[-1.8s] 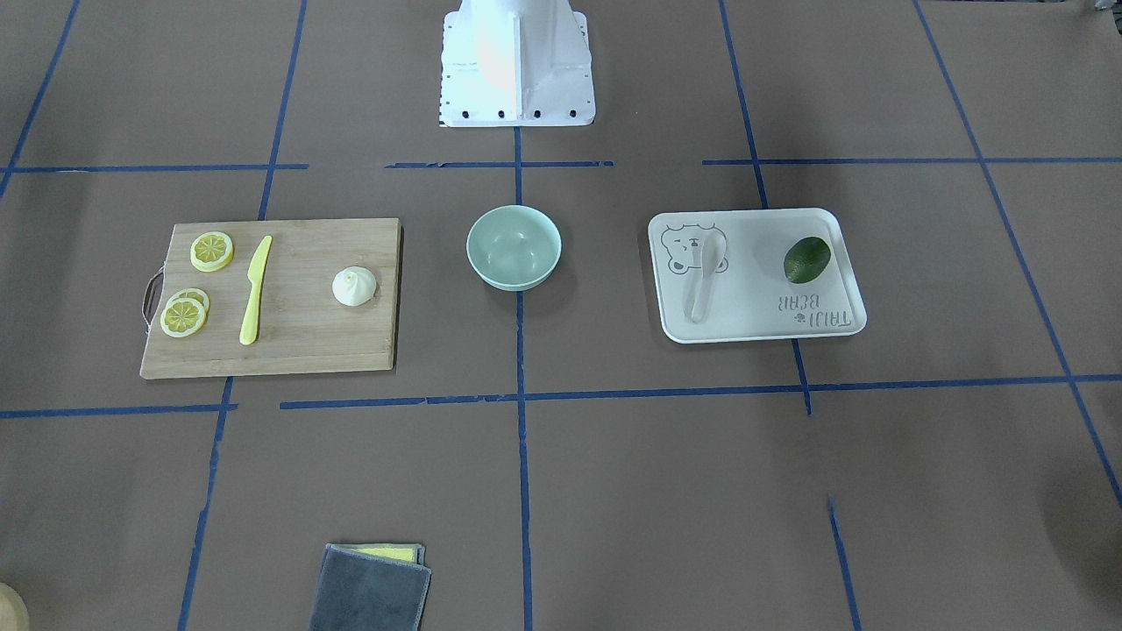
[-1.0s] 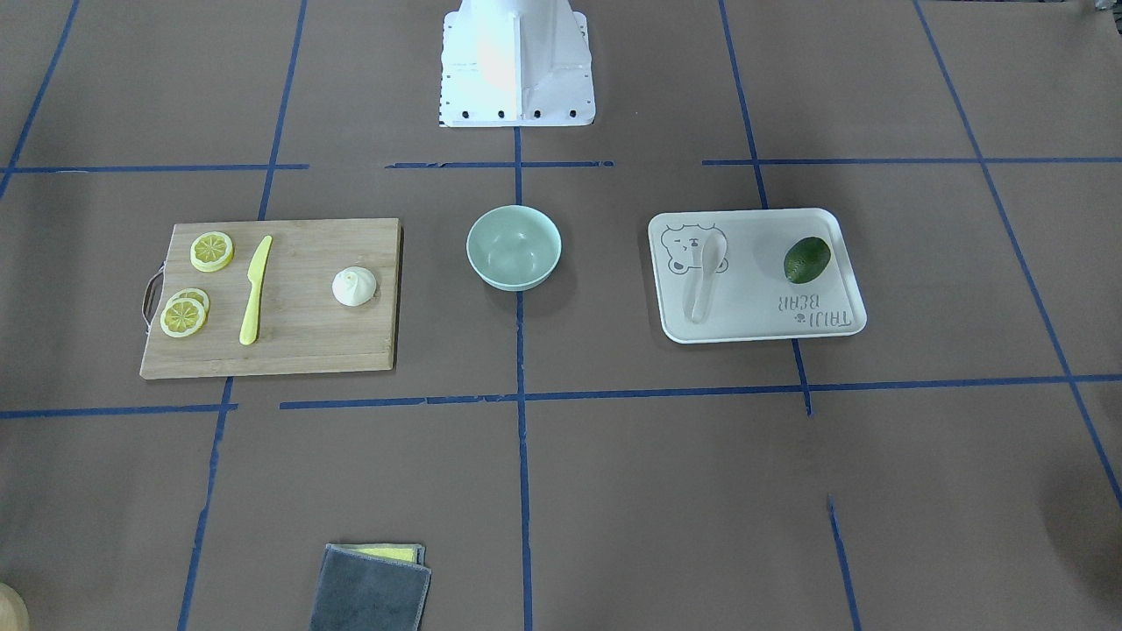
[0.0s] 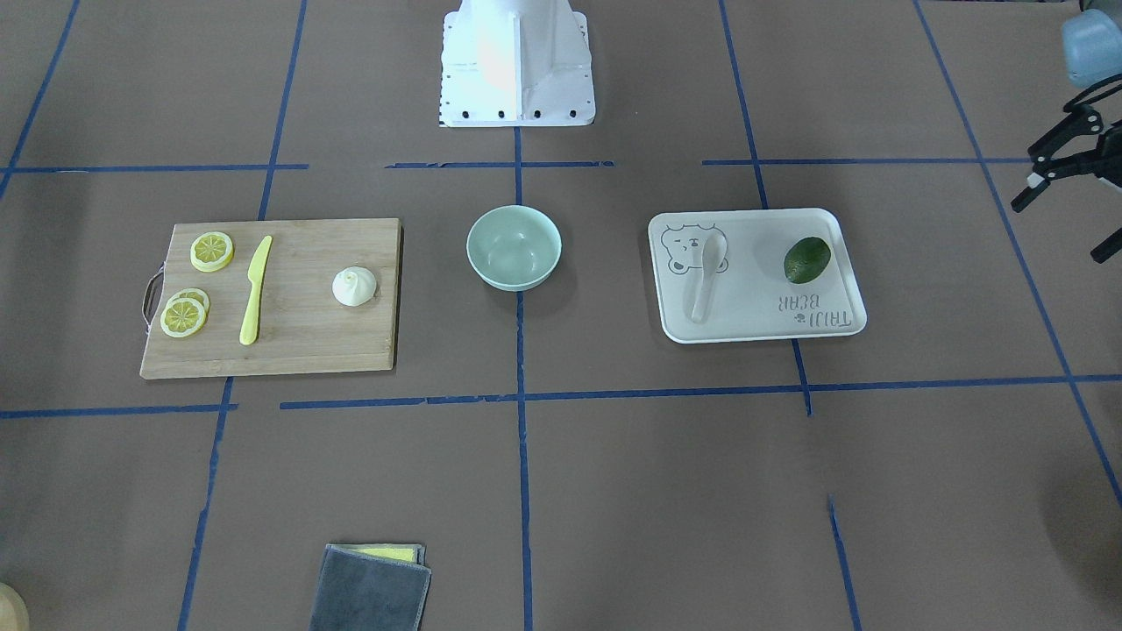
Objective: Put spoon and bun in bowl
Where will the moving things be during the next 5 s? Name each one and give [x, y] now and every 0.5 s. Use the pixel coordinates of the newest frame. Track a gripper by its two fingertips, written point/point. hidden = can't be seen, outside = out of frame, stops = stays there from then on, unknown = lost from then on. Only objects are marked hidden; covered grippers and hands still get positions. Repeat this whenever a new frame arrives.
white spoon: [707, 272] [707, 272] [707, 272] [707, 273] [707, 274] [703, 275] [657, 269] [609, 266] [559, 264] [531, 263] [525, 265]
robot's left gripper: [1090, 257]/[1016, 212] [890, 292]/[823, 259] [787, 298]/[727, 281] [738, 292]/[686, 281] [716, 298]/[684, 292] [702, 297]/[698, 296] [683, 284]/[679, 283] [584, 286]/[580, 287] [537, 279]/[533, 281] [560, 268]/[522, 275] [665, 272]/[598, 262]

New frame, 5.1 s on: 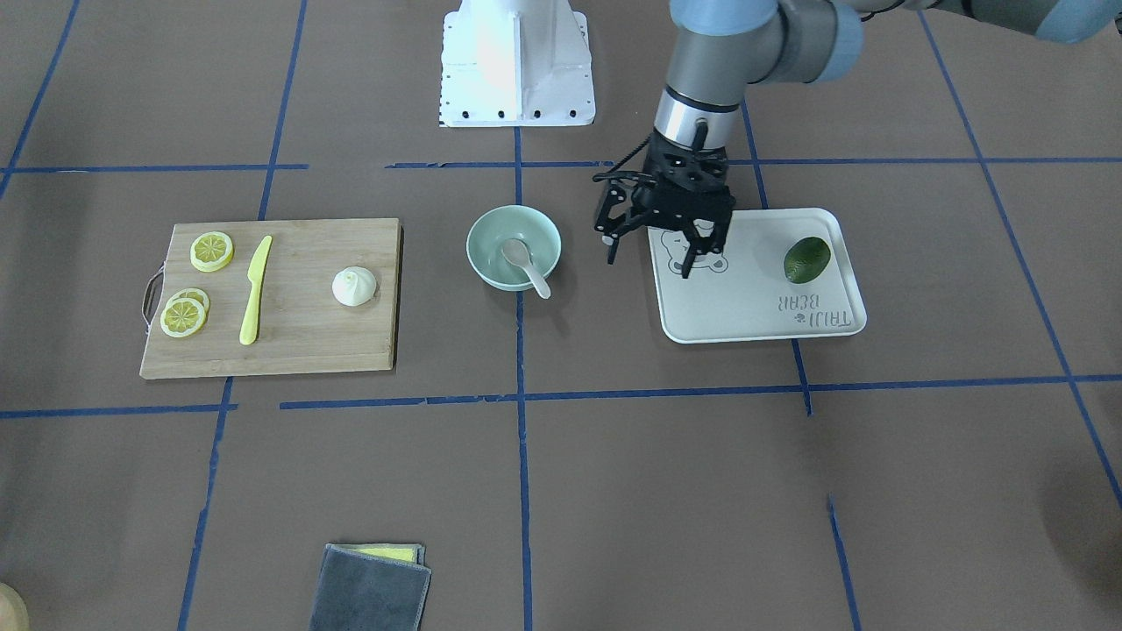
round white bun: [354, 286] [354, 286] [354, 286] [354, 286] [354, 286] [358, 286] [370, 286] [381, 286] [420, 274] [462, 260] [498, 249]
robot's left gripper: [688, 279]/[620, 266] [969, 325]/[886, 295] outside/[1087, 251] outside stops
robot's right gripper: outside outside outside [180, 261]/[104, 286] [331, 270]/[263, 286] [382, 266]/[322, 279] [375, 277]/[345, 284] [383, 278]/[373, 280] [476, 244]/[469, 245] [516, 226]/[491, 230] [532, 208]/[471, 218]

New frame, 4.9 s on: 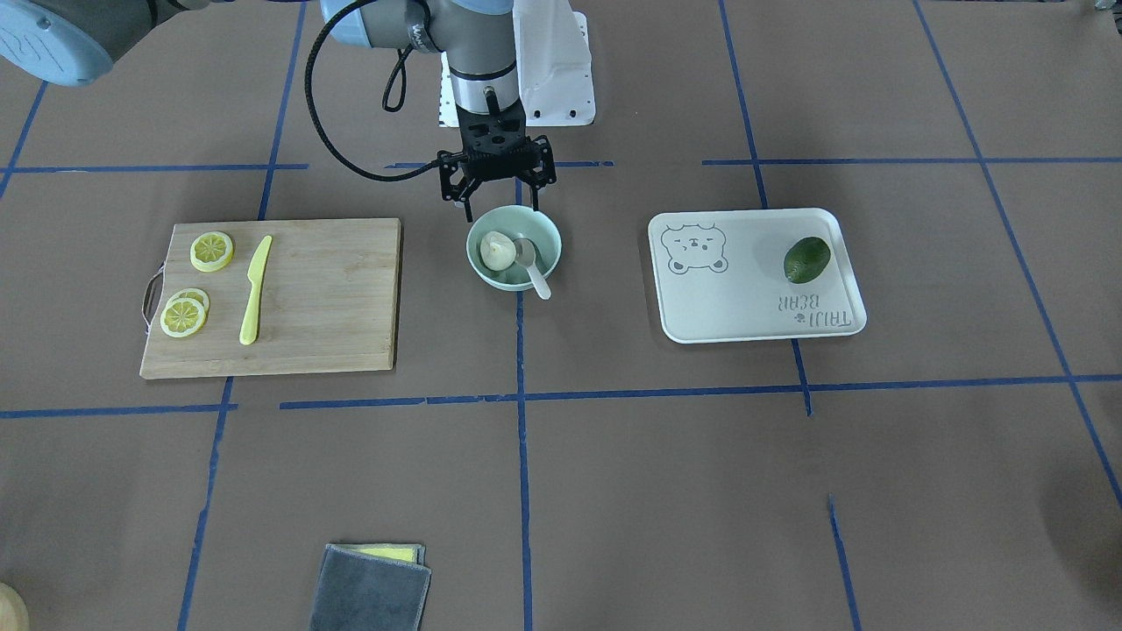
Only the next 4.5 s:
robot's right gripper: [532, 211]/[475, 221] [488, 222]/[419, 237] [300, 280]/[217, 309] [31, 302]/outside outside outside outside stops

